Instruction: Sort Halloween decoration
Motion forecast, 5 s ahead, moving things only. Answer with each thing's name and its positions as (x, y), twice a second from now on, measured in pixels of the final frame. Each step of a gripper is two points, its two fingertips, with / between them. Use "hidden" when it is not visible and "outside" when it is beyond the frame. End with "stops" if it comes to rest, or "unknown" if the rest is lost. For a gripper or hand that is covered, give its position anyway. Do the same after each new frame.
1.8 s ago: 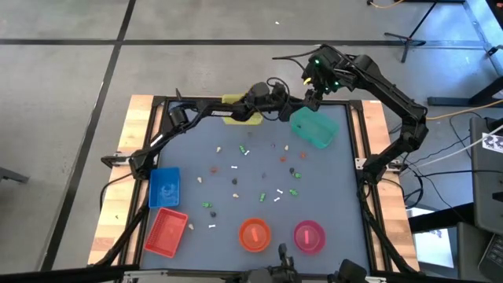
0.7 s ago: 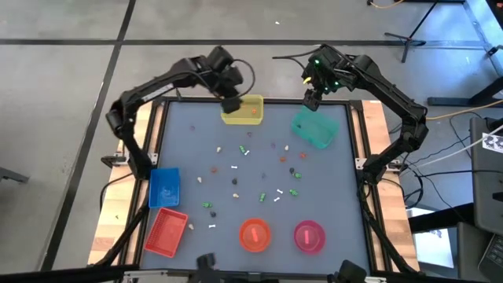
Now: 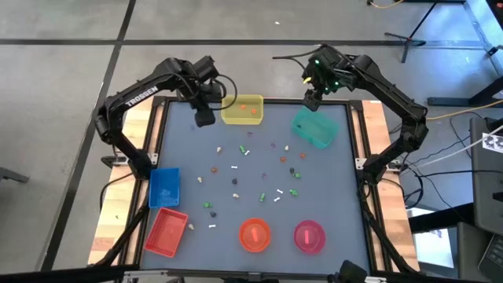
robot's left gripper: (211, 114)/(213, 121) (206, 132)/(208, 138) (197, 124)/(200, 131) (190, 123)/(195, 127) (191, 123)/(197, 127) (191, 125)/(197, 129) (192, 126)/(196, 129) (192, 126)/(196, 129) (192, 126)/(195, 129) (193, 126)/(196, 129) (196, 130)/(200, 133)
robot's right gripper: (306, 95)/(313, 85) (299, 103)/(305, 93) stops

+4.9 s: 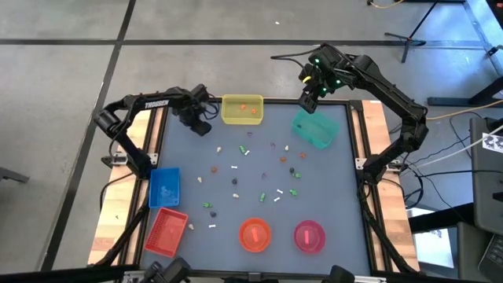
robot's left gripper: (194, 128)/(198, 130) (197, 141)/(200, 144) (187, 156)/(191, 159) (173, 182)/(176, 186) (167, 190)/(171, 194) (168, 189)/(171, 194) (168, 187)/(172, 193) (202, 172)/(206, 177) (236, 138)/(241, 141) (254, 131)/(259, 134) (253, 127)/(258, 129)

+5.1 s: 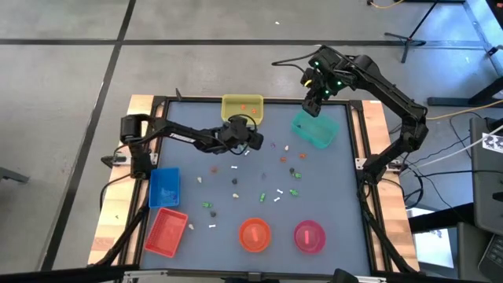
robot's left gripper: (252, 128)/(257, 130) (251, 131)/(256, 132) (251, 129)/(256, 131) (250, 129)/(255, 131) (249, 130)/(254, 132) (250, 132)/(255, 134) (249, 135)/(254, 138) (249, 136)/(254, 139) (249, 137)/(253, 139) stops

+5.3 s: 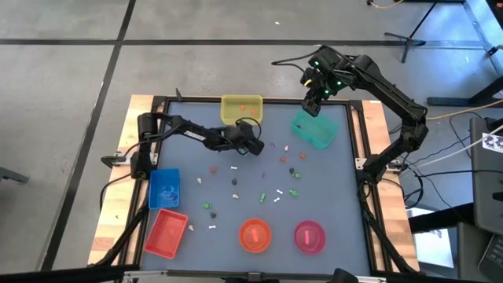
robot's right gripper: (302, 105)/(307, 95) (302, 105)/(307, 95) (302, 105)/(307, 95) (299, 111)/(303, 100) (291, 133)/(293, 121) (287, 141)/(289, 130) stops

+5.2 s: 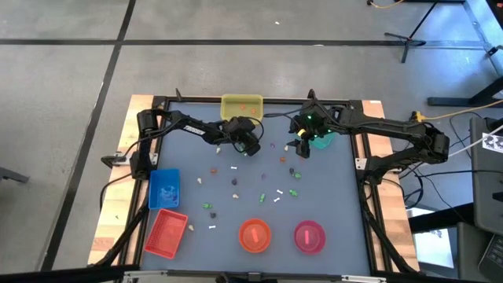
robot's left gripper: (254, 134)/(255, 135) (254, 135)/(254, 135) (259, 134)/(259, 134) (240, 123)/(241, 123) (217, 120)/(217, 121) (214, 128)/(215, 129) stops
robot's right gripper: (287, 144)/(289, 133) (287, 144)/(289, 133) (287, 144)/(289, 133) (277, 122)/(282, 111) (275, 102)/(281, 94) (274, 107)/(280, 100) (275, 110)/(280, 104) (275, 111)/(279, 106) stops

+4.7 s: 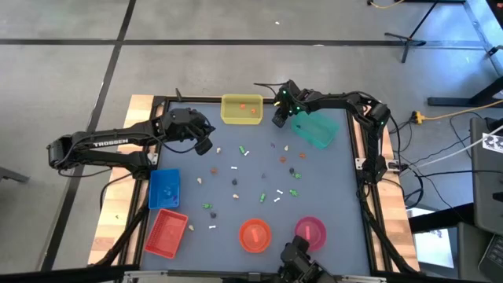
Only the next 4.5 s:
robot's left gripper: (215, 128)/(215, 128) (215, 128)/(215, 128) (215, 128)/(215, 128) (215, 128)/(215, 128) (214, 125)/(215, 126) (216, 127)/(216, 127) (223, 132)/(225, 138) (232, 133)/(234, 140) stops
robot's right gripper: (275, 114)/(279, 110) (276, 113)/(278, 110) (277, 112)/(277, 111) (277, 112)/(277, 112) (273, 107)/(273, 106) (247, 128)/(247, 127) (233, 130)/(233, 130) (231, 135)/(231, 134) stops

